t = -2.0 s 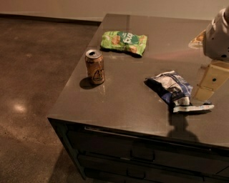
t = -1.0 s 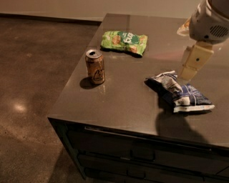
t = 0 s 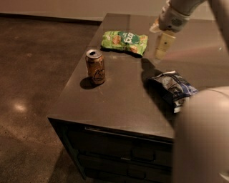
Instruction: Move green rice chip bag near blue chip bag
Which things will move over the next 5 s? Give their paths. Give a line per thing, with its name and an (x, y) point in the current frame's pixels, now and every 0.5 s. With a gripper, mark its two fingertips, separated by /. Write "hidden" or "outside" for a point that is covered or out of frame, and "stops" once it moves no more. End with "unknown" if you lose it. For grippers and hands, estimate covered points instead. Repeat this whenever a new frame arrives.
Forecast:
robot gripper: (156, 63)/(150, 31) (143, 56)/(142, 25) (137, 44)/(143, 11) (130, 41)/(140, 14) (124, 38)/(138, 17) (124, 42)/(136, 22) (124, 47)/(135, 26) (122, 51)/(132, 29) (121, 52)/(131, 30) (123, 51)/(130, 35) (125, 50)/(130, 41)

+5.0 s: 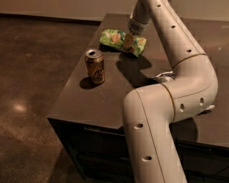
green rice chip bag: (123, 42) (123, 42) (126, 41) (135, 38) (145, 37) (154, 37) (162, 40) (167, 44) (170, 49) (171, 56) (171, 62)
robot gripper: (125, 50)/(130, 41) (130, 46)/(132, 41) (135, 39)/(138, 36) (145, 35)/(147, 32) (154, 33)/(157, 30) (164, 33)/(166, 31) (172, 35)/(175, 32) (177, 39)/(179, 36) (180, 43)/(182, 40) (182, 50)/(183, 46) (179, 58)/(185, 42)

